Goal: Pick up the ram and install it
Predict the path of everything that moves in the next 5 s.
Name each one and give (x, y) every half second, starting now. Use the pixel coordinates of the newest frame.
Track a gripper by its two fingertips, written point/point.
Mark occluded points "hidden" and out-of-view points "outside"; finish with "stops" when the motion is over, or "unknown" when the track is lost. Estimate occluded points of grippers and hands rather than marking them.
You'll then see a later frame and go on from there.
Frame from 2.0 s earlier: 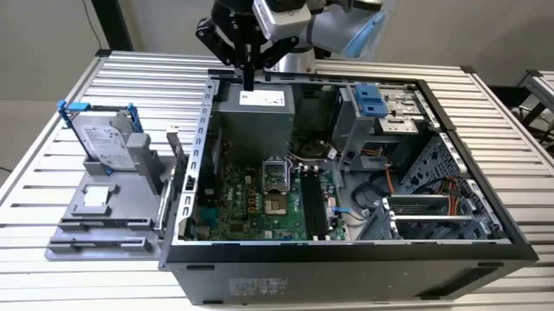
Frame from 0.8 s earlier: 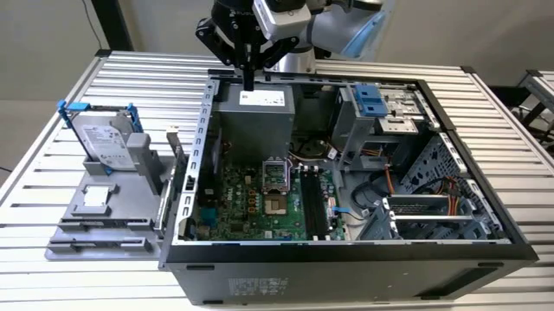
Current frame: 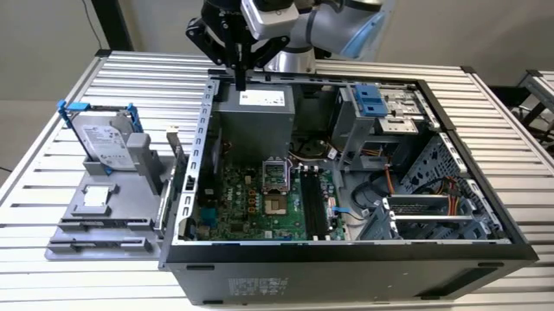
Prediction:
gripper: (242, 87)/(242, 87) (234, 87)/(234, 87) (224, 86)/(224, 86) (213, 86)/(213, 86) (201, 86)/(201, 86) (189, 85)/(189, 85) (179, 85)/(179, 85) (168, 84)/(168, 84) (158, 84)/(158, 84) (147, 84)/(147, 84) (134, 83)/(134, 83)

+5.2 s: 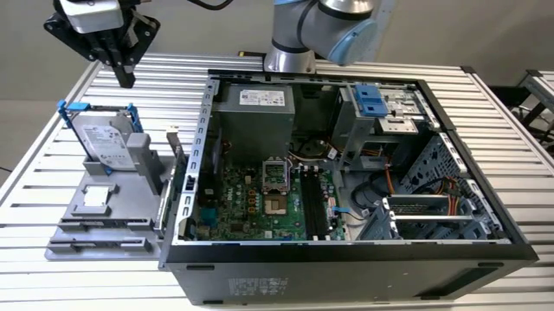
gripper: (129, 83)/(129, 83) (117, 83)/(117, 83) (105, 82)/(105, 82) (94, 82)/(94, 82) (86, 81)/(86, 81) (80, 81)/(80, 81) (78, 81)/(78, 81) (76, 83)/(76, 83) (70, 88)/(70, 88) (66, 94)/(66, 94) (61, 102)/(61, 102)

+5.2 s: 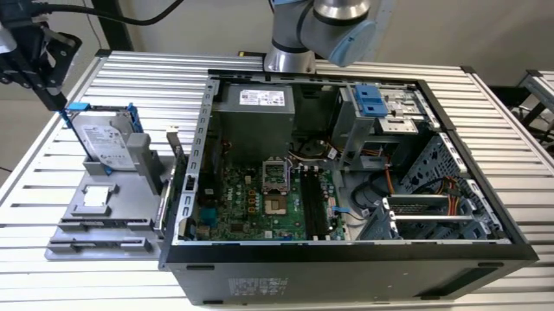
gripper: (59, 105)/(59, 105) (53, 113)/(53, 113) (47, 124)/(47, 124) (39, 135)/(39, 135) (31, 147)/(31, 147) stops

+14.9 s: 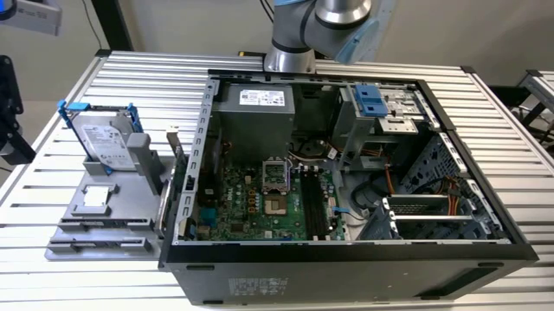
gripper: (25, 158)/(25, 158) (24, 158)/(24, 158) (26, 152)/(20, 163) (30, 123)/(2, 183) (30, 123)/(2, 183) (32, 124)/(2, 184) (36, 130)/(7, 189) (40, 134)/(11, 194) (42, 138)/(14, 197) (44, 141)/(17, 200) (46, 144)/(19, 203)

